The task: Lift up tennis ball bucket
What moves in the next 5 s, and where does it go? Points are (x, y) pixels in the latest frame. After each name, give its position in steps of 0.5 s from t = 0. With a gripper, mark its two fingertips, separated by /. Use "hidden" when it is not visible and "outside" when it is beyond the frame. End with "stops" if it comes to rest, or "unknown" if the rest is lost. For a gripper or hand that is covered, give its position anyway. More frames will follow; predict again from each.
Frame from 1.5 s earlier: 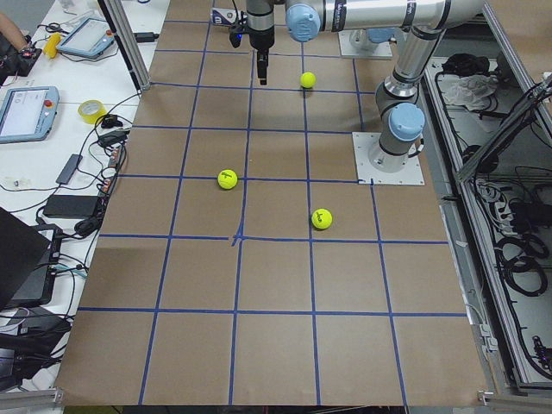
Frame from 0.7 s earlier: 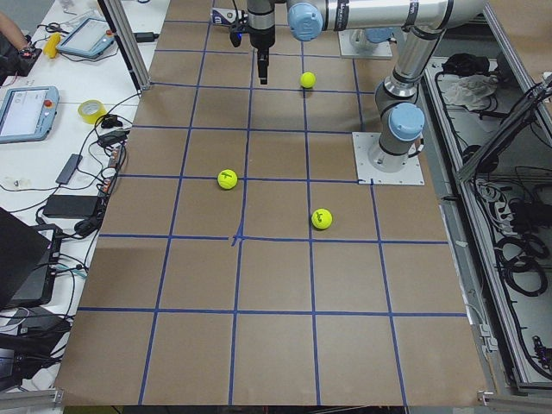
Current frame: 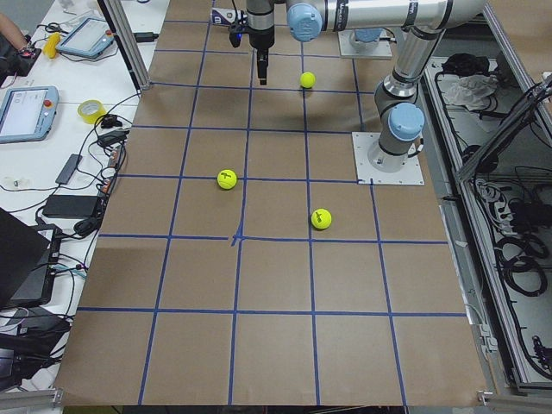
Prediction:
clear tennis ball can: (229, 17) (229, 17) (229, 17) (229, 19) (229, 26) (228, 33) (229, 47) (231, 70) (231, 81) (230, 89) (228, 90)
robot's right gripper: (214, 0)/outside (209, 18)/(215, 8) (214, 24)/(219, 14) (217, 24)/(220, 15) (215, 20)/(216, 12) (213, 32)/(209, 24) (224, 61)/(214, 54) (238, 83)/(223, 80) (244, 101)/(229, 101) (241, 94)/(220, 91) (230, 55)/(211, 48)

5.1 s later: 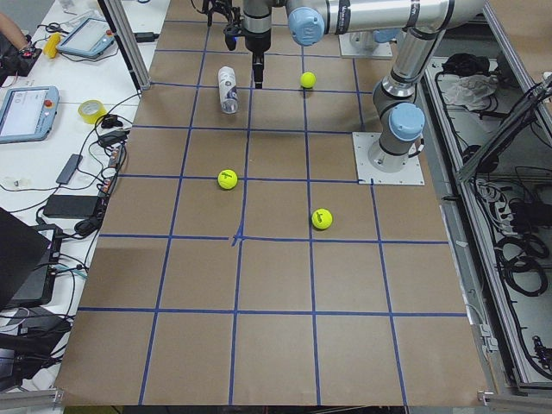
clear tennis ball can: (228, 90) (223, 90) (216, 91) (205, 92) (203, 92) (206, 92) (208, 92) (209, 90) (210, 88) (199, 80) (194, 76)
robot's left gripper: (259, 89)/(259, 71) (251, 90)/(252, 71) (236, 91)/(235, 69) (218, 99)/(215, 77) (200, 102)/(197, 80) (196, 106)/(192, 85) (206, 111)/(200, 91) (210, 108)/(203, 88) (209, 98)/(205, 88) (199, 87)/(198, 85) (187, 67)/(186, 66)
robot's right gripper: (230, 39)/(211, 31) outside outside outside stops

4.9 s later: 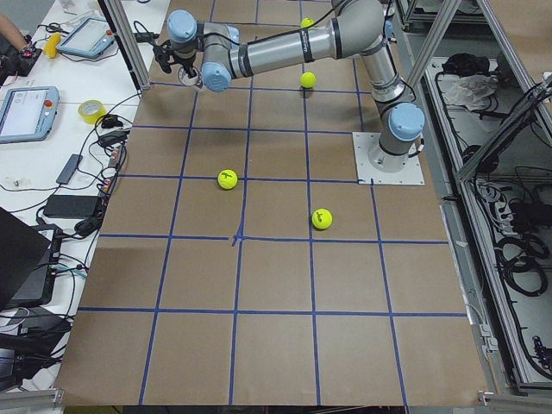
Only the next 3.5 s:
clear tennis ball can: (191, 74) (199, 80) (207, 85) (214, 88) (216, 87) stops
robot's left gripper: (188, 71)/(187, 69) (194, 71)/(194, 70) (205, 71)/(205, 70) (211, 72)/(211, 71) (213, 73)/(214, 66) (215, 61)/(219, 45) (220, 60)/(223, 43) (243, 76)/(243, 57)

